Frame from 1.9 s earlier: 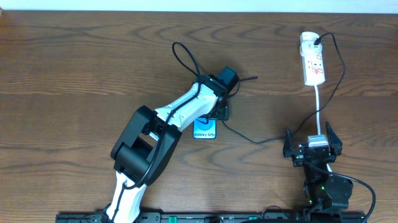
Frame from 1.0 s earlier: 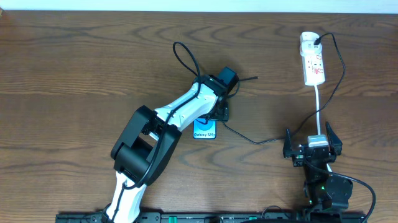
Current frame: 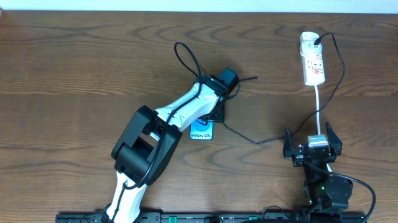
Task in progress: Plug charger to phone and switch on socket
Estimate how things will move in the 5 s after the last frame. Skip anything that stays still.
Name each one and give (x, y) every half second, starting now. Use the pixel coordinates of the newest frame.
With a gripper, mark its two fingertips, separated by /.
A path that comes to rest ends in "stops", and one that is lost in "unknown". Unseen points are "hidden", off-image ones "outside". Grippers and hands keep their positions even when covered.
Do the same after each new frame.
blue Galaxy smartphone: (202, 116) (201, 117) (201, 117) (201, 117) (201, 117) (201, 117) (205, 117) (205, 118) (200, 120) (193, 120) (178, 112)
robot's left gripper: (195, 116)/(214, 118) (190, 116)/(217, 119) (191, 115)/(217, 119) (188, 114)/(214, 116) (189, 115)/(216, 118) (190, 116)/(217, 119) (194, 117)/(216, 119) (194, 117)/(215, 120) (190, 119)/(211, 121) (182, 118)/(203, 118) (168, 108)/(189, 103)

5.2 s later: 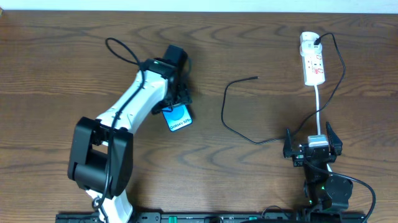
blue Galaxy smartphone: (172, 110) (167, 111) (169, 112) (166, 103) (163, 97) (159, 101) (160, 103) (159, 104) (169, 102) (171, 100) (171, 99)
robot's left gripper: (161, 108)/(182, 101) (158, 111)/(178, 102) (159, 112)/(180, 103) (154, 106)/(173, 93) (159, 102)/(175, 85) (156, 112)/(172, 95) (157, 112)/(173, 95) (153, 111)/(171, 97) (161, 104)/(180, 93) (163, 101)/(182, 89) (163, 101)/(182, 89)
robot's right gripper: (289, 129)/(325, 124) (286, 129)/(322, 123) (249, 162)/(265, 140) (247, 168)/(258, 149) (247, 168)/(257, 151) (247, 171)/(254, 154) (247, 172)/(254, 155) (249, 172)/(255, 150) (252, 130)/(265, 122) (199, 102)/(222, 93) (176, 105)/(192, 99)

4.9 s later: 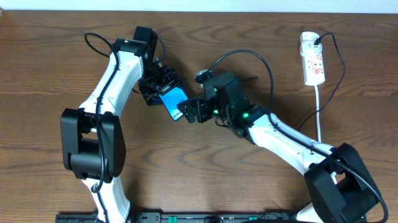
blue Galaxy smartphone: (171, 99) (171, 99) (171, 99) (171, 104) (180, 97) (192, 93) (193, 98) (192, 96) (190, 96) stops
robot's left gripper: (163, 101)/(182, 89) (164, 100)/(182, 88) (164, 101)/(182, 89) (163, 96)/(179, 85) (124, 82)/(143, 66) (151, 77)/(170, 83) (169, 78)/(179, 94) (176, 87)/(181, 101) (179, 88)/(182, 98) (181, 93)/(182, 99) (182, 96)/(182, 97)
robot's right gripper: (178, 106)/(196, 98) (177, 102)/(188, 98) (181, 101)/(184, 100) (180, 104)/(180, 104) (191, 95)/(191, 95) (210, 88)/(210, 88) (209, 94)/(209, 94) (209, 90)/(209, 90) (205, 93)/(205, 93) stops

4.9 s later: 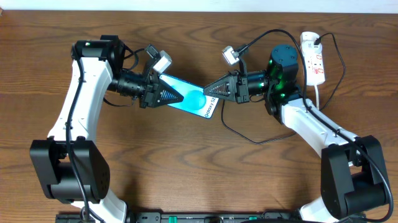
blue Galaxy smartphone: (188, 96) (186, 92) (175, 80) (182, 95) (188, 97) (192, 102) (196, 109) (198, 113) (198, 116) (197, 120) (196, 118)
robot's left gripper: (181, 95)/(182, 98) (183, 95)/(183, 96) (171, 78)/(171, 78) (175, 101)/(176, 101) (183, 97)/(184, 97) (176, 107)/(177, 106) (193, 114)/(193, 114) (194, 112)/(194, 112) (193, 116)/(193, 116) (192, 120)/(193, 120) (192, 119)/(192, 119)
robot's right gripper: (204, 91)/(204, 91) (206, 95)/(202, 85) (244, 67)/(241, 61) (240, 72)/(245, 81) (236, 91)/(248, 97) (238, 100)/(254, 103) (231, 105)/(242, 100) (224, 118)/(223, 95) (208, 125)/(206, 101) (209, 126)/(205, 112) (206, 124)/(205, 121)

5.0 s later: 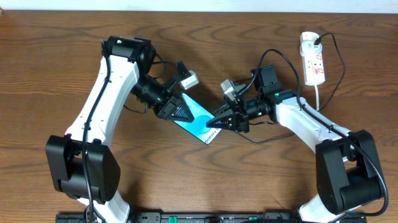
blue Galaxy smartphone: (196, 118) (194, 121) (197, 111) (200, 86) (208, 70) (209, 65) (207, 61) (206, 57) (194, 54) (194, 48) (191, 52)
robot's left gripper: (192, 119)/(192, 119) (189, 120)/(190, 122) (165, 86)/(174, 90) (150, 75)/(164, 80) (156, 63)/(174, 70) (155, 79)/(175, 95) (160, 58)/(183, 70) (175, 50)/(192, 56) (181, 42)/(200, 49) (186, 44)/(193, 46) (187, 45)/(191, 46)
robot's right gripper: (206, 124)/(205, 121) (203, 126)/(202, 125) (207, 118)/(207, 118) (211, 88)/(211, 88) (215, 77)/(215, 77) (225, 70)/(225, 70) (214, 70)/(214, 70) (214, 63)/(214, 63) (202, 61)/(202, 61) (203, 57)/(203, 57) (202, 57)/(202, 57)

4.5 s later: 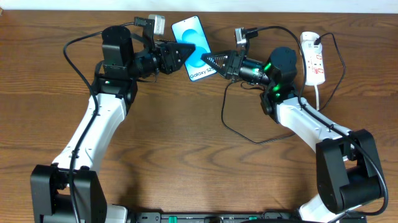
blue Galaxy smartphone: (194, 48) (191, 52) (188, 56) (185, 60) (187, 54) (187, 51) (183, 51) (169, 66) (161, 70) (161, 66) (162, 66)
robot's left gripper: (186, 44)/(193, 46) (187, 45)/(191, 46) (185, 45)/(196, 47) (186, 45)/(196, 47) (183, 45)/(193, 46) (187, 46)/(190, 46) (188, 46)/(188, 46) (155, 67)/(155, 66) (162, 62)/(162, 61) stops
robot's right gripper: (203, 57)/(203, 57) (202, 57)/(202, 57) (197, 63)/(197, 63) (194, 68)/(194, 68) (196, 63)/(196, 63) (197, 60)/(197, 60) (199, 56)/(198, 57) (219, 60)/(220, 70) (217, 77)/(228, 88) (218, 80)/(242, 85) (236, 76)/(255, 86)

